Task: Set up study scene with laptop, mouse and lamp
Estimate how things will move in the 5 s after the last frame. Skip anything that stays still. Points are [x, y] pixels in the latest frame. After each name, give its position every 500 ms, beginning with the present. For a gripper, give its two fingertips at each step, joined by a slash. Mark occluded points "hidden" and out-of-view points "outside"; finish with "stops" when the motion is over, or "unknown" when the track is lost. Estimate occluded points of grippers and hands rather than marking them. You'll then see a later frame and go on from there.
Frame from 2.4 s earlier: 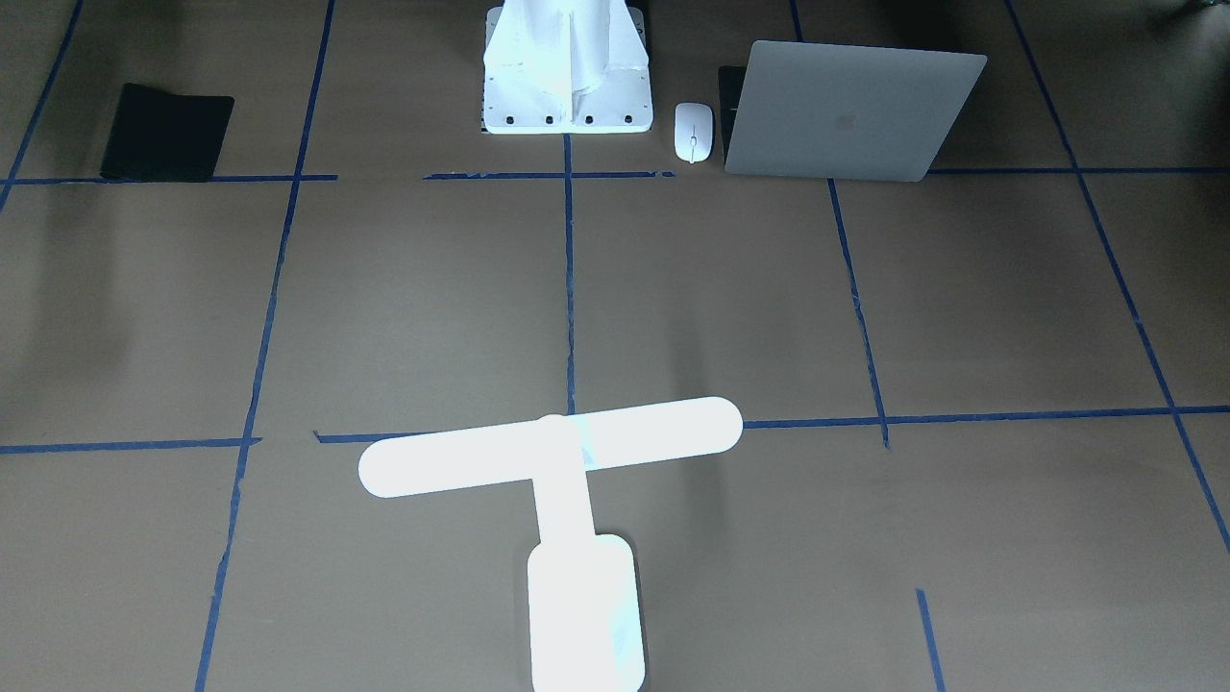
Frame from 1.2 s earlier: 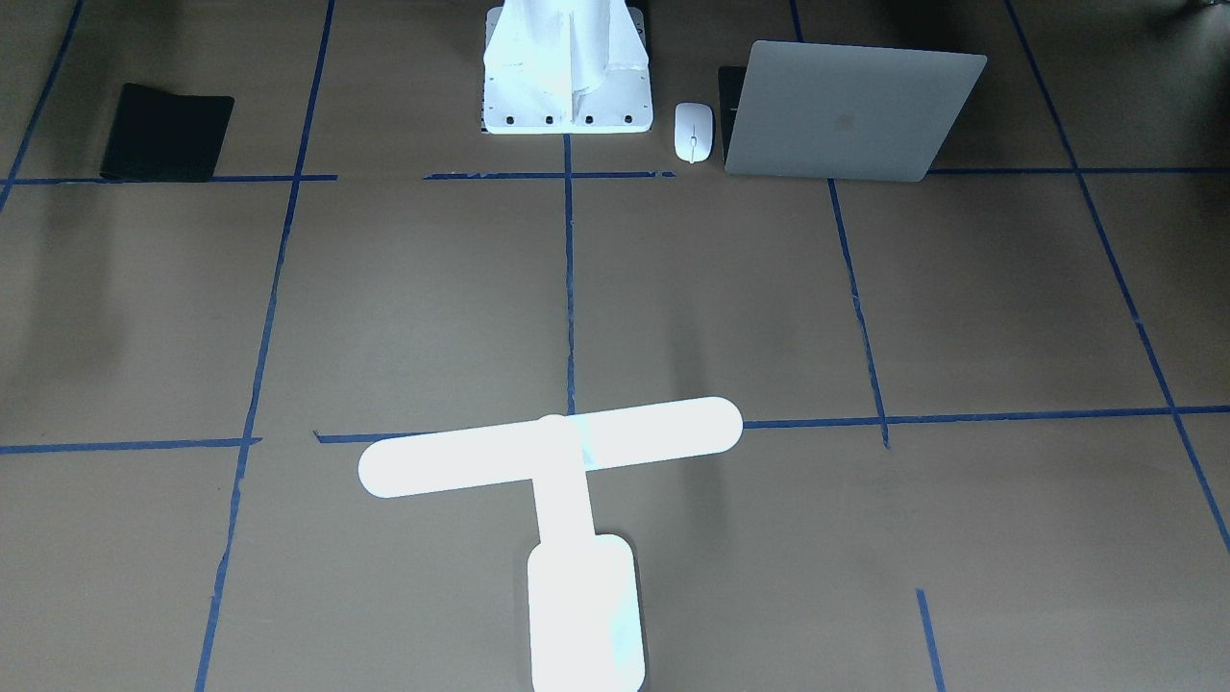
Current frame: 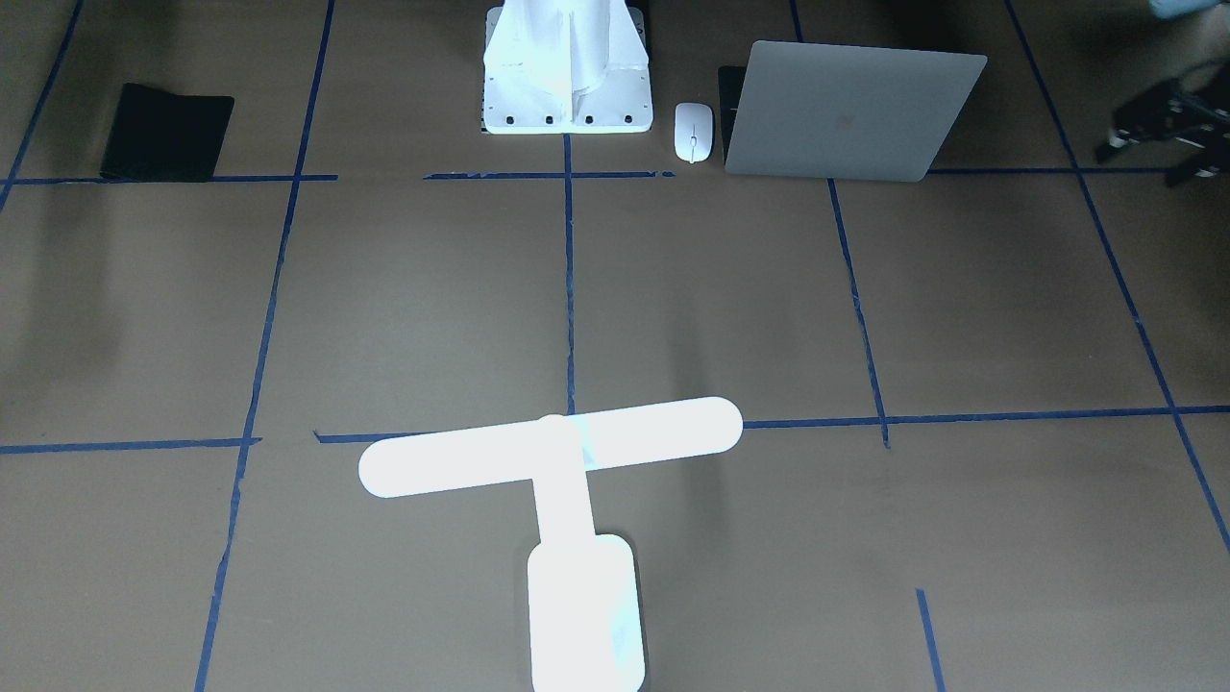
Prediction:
silver laptop: [846, 111] [846, 111] [846, 111] [846, 111] [846, 111] [846, 111] [846, 111] [867, 119] [890, 127] [891, 152] [825, 234]
robot's left gripper: [1162, 179]/[1096, 157] [990, 79]/[930, 82] [917, 22]/[874, 55] [880, 19]/[851, 63] [889, 13]/[865, 61] [879, 20]/[858, 67] [871, 33]/[858, 67] [865, 49]/[862, 57] [905, 62]/[905, 64] [934, 95]/[934, 97] [886, 221]/[886, 223]

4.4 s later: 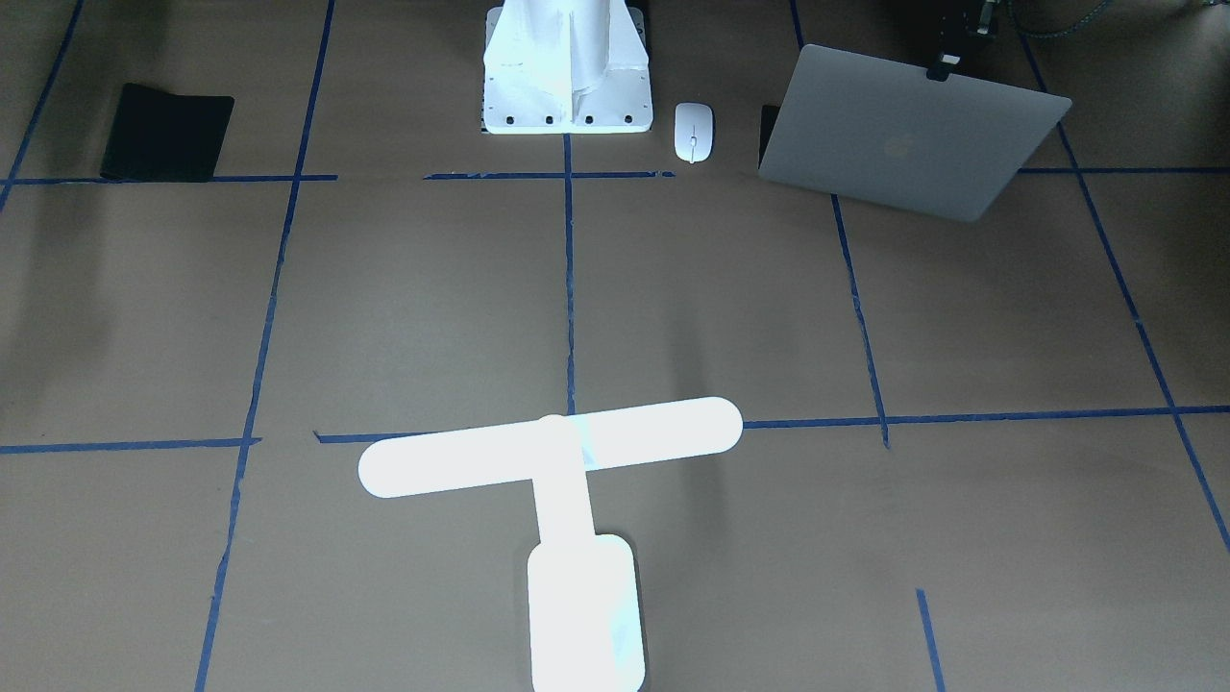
silver laptop: [907, 133] [841, 215] [775, 297] [718, 360] [684, 382] [650, 405] [636, 413] stops
robot's left gripper: [934, 79]/[934, 82] [904, 190]/[904, 191] [812, 289]/[812, 291] [688, 327]/[687, 329] [595, 376]/[595, 378] [630, 394]/[630, 396] [639, 376]/[641, 388] [642, 313]/[642, 356] [696, 225]/[680, 260] [711, 210]/[694, 243] [712, 208]/[695, 241]
robot's right gripper: outside outside outside outside outside outside outside outside [16, 264]/outside [53, 185]/outside [94, 151]/[38, 159]

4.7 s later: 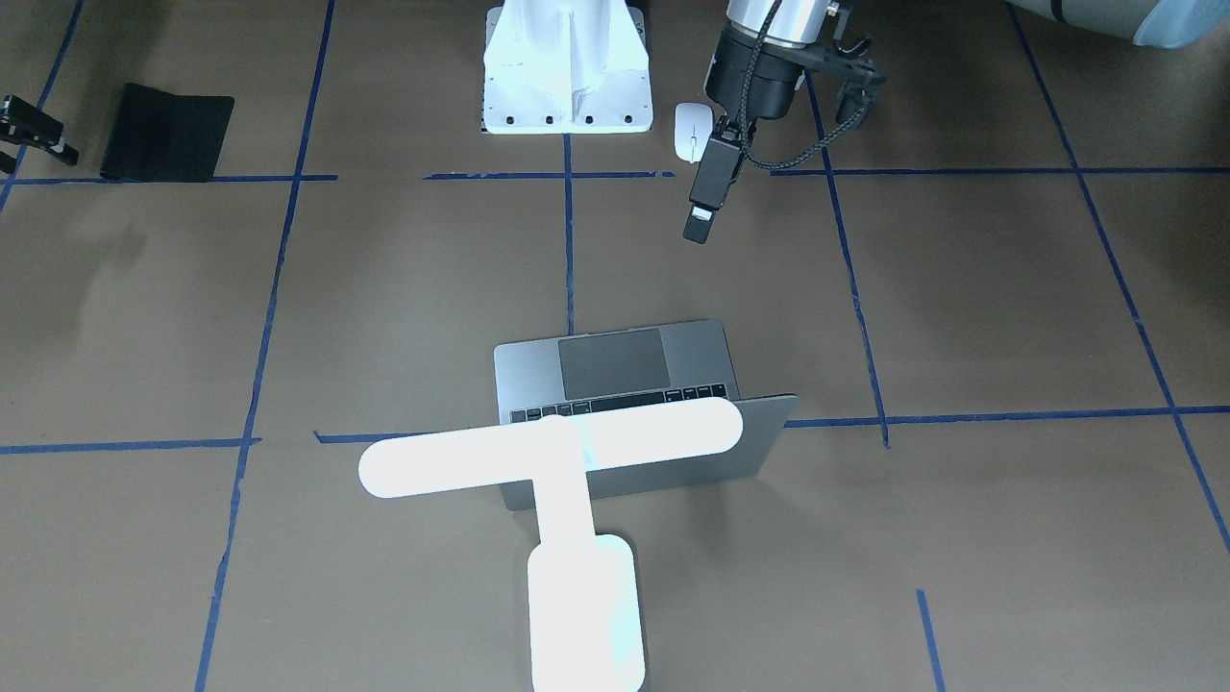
black mouse pad: [167, 135] [167, 135] [167, 135] [196, 147] [240, 166] [284, 185] [339, 223] [400, 274] [460, 324] [459, 357] [411, 375]
robot's right gripper: [73, 162]/[15, 169] [116, 153]/[61, 160] [150, 160]/[96, 165] [133, 158]/[98, 160] [131, 159]/[130, 159] [216, 177]/[215, 177] [373, 219]/[372, 219] [472, 267]/[471, 267] [498, 332]/[497, 333] [414, 389]/[413, 389] [351, 408]/[350, 408]

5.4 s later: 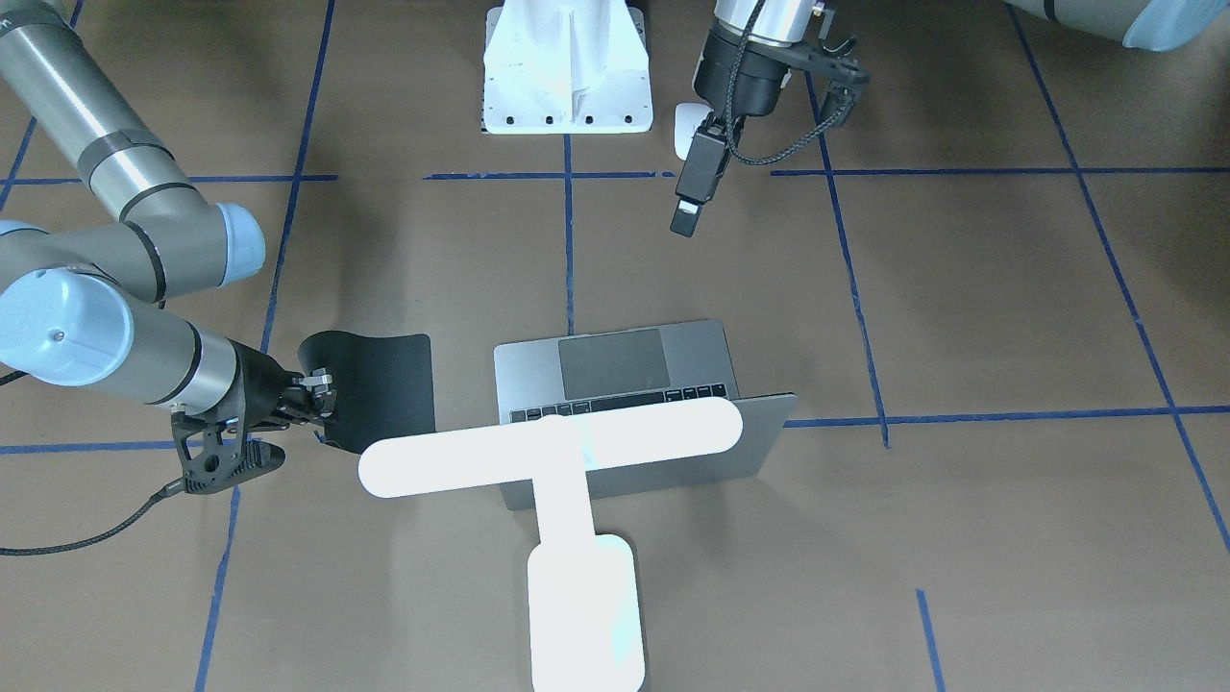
black mouse pad: [373, 390] [351, 407] stops
robot's left gripper: [701, 202]/[682, 235] [701, 201]/[681, 234] [701, 199]/[681, 232] [695, 166]/[658, 195] [720, 122]/[664, 135] [718, 105]/[661, 108] [713, 111]/[657, 109] [714, 117]/[658, 114] [715, 129]/[660, 126] [714, 138]/[662, 136] [704, 139]/[667, 138]
robot's right gripper: [335, 418]/[334, 418] [340, 429]/[318, 435] [311, 456]/[241, 464] [168, 466]/[96, 467] [119, 444]/[48, 445] [120, 441]/[48, 442] [123, 439]/[51, 440] [123, 438]/[51, 440] [124, 436]/[52, 438] [126, 432]/[54, 435] [128, 427]/[56, 431]

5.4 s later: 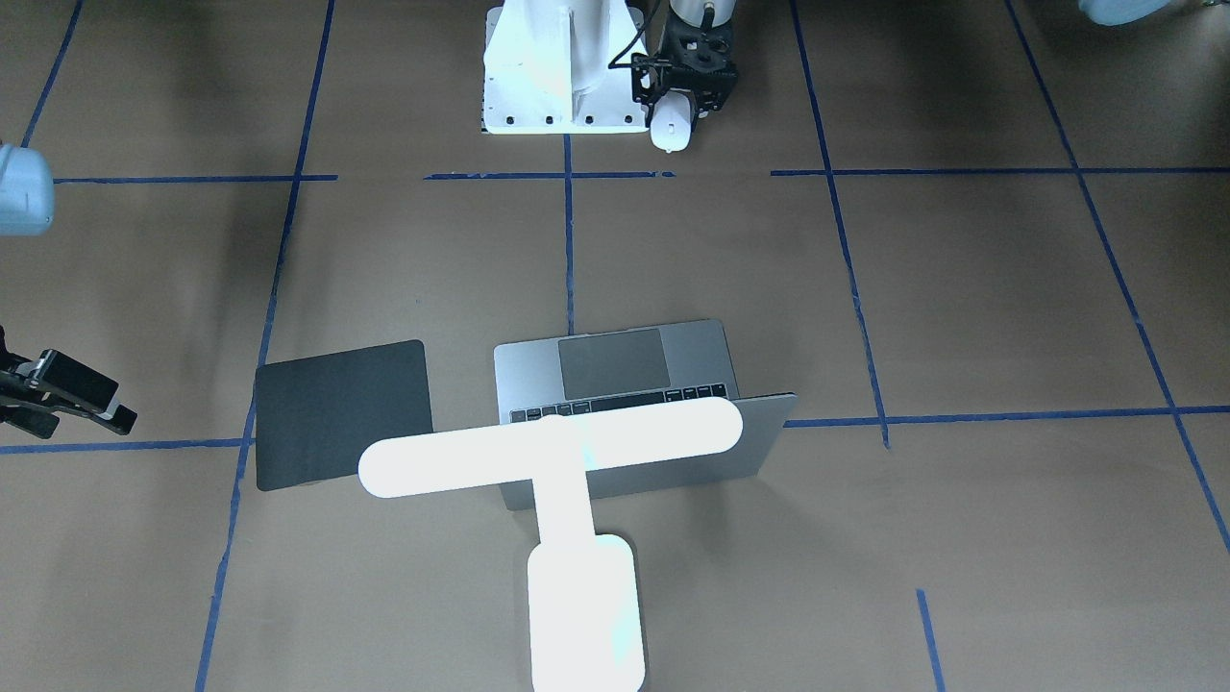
white computer mouse: [671, 121] [582, 162] [498, 210] [423, 272] [369, 326] [363, 362] [356, 399] [360, 417] stops
robot's left gripper: [685, 132]/[646, 128] [603, 155]/[562, 148] [514, 228]/[471, 218] [425, 291]/[380, 283] [393, 331]/[347, 325] [393, 378]/[344, 374] [398, 401]/[346, 399] [406, 395]/[329, 392] [394, 406]/[311, 402] [464, 380]/[378, 379] [668, 300]/[591, 286]
robot's right gripper: [129, 426]/[57, 430] [129, 424]/[57, 428] [126, 422]/[55, 426] [124, 421]/[53, 424] [125, 415]/[53, 418] [135, 404]/[64, 408] [153, 402]/[83, 406] [165, 402]/[95, 406] [162, 402]/[92, 406] [72, 405]/[0, 408] outside

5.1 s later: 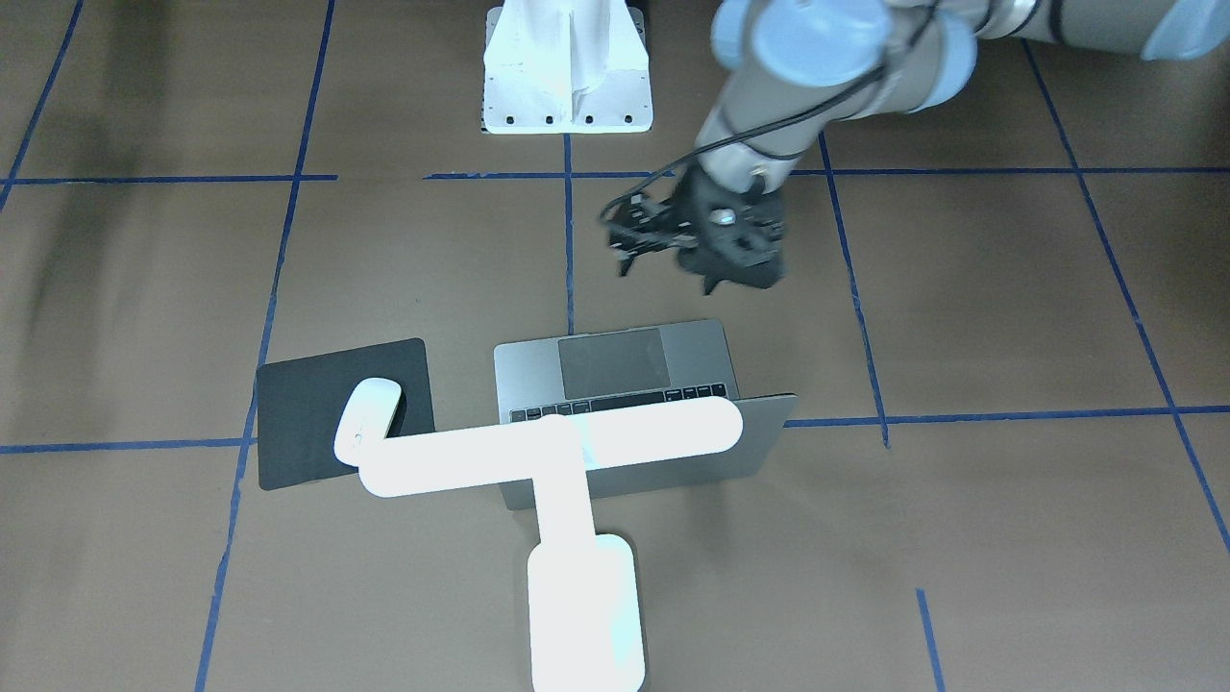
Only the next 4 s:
robot's left gripper: [694, 294]/[618, 278] [940, 267]/[868, 239] [1205, 268]/[1124, 238] outside outside stops

